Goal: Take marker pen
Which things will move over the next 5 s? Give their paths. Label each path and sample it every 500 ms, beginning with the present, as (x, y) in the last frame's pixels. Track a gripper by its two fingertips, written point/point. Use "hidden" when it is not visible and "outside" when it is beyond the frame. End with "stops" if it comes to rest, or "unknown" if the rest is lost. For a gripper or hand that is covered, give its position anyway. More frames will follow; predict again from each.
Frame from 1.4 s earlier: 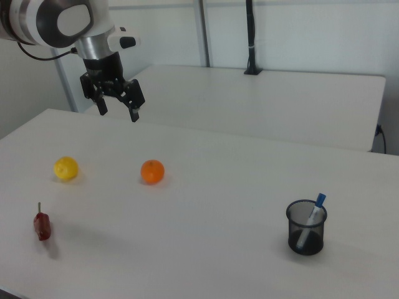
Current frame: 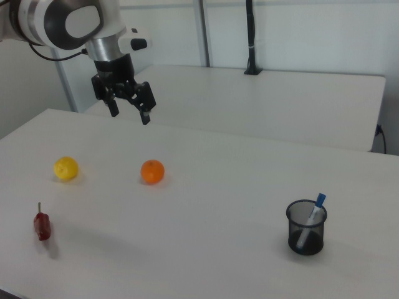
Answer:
blue and white marker pen: (310, 221) (310, 221) (310, 221) (310, 221) (310, 221) (310, 221) (311, 221) (314, 214) (317, 208) (298, 180) (266, 139)
gripper: (146, 123)/(117, 116) (195, 115)/(167, 106) (243, 131)/(217, 118) (287, 163)/(262, 148) (323, 190)/(298, 175) (327, 198)/(308, 187) (332, 200)/(315, 191) (330, 204)/(319, 198) (328, 200)/(323, 198) (335, 149)/(329, 146) (294, 109)/(288, 107)

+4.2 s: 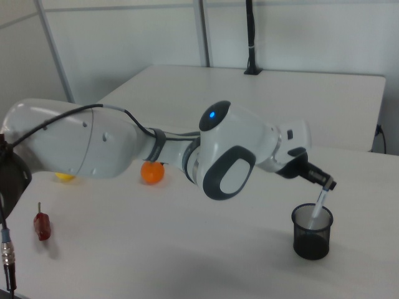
blue and white marker pen: (319, 206) (286, 165) (248, 135) (187, 151) (127, 167) (108, 185) (109, 198) (111, 201) stops
gripper: (332, 187)/(326, 184) (329, 125)/(324, 122) (263, 108)/(257, 106) (183, 125)/(178, 123) (133, 150)/(128, 148) (122, 175)/(117, 173) (123, 181)/(116, 178) (135, 171)/(112, 162) (127, 144)/(103, 133) (115, 128)/(91, 118) (108, 117)/(83, 107)

